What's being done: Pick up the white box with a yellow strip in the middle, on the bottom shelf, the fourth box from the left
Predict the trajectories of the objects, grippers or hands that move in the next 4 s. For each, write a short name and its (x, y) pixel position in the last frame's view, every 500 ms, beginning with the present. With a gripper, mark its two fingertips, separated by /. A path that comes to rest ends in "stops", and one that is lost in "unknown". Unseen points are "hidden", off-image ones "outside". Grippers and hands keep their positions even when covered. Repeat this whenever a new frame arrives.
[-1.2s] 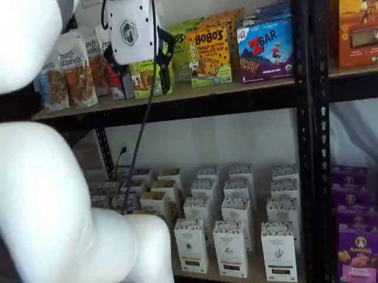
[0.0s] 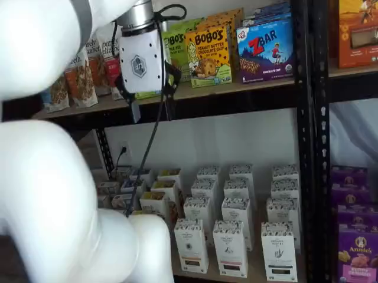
gripper: (138, 115)/(170, 113) (142, 136)/(172, 135) (142, 151)/(170, 150) (144, 164)/(170, 163) (149, 176)/(173, 176) (152, 188)/(175, 188) (154, 196)/(176, 195) (158, 197)/(179, 195) (160, 198)/(180, 197)

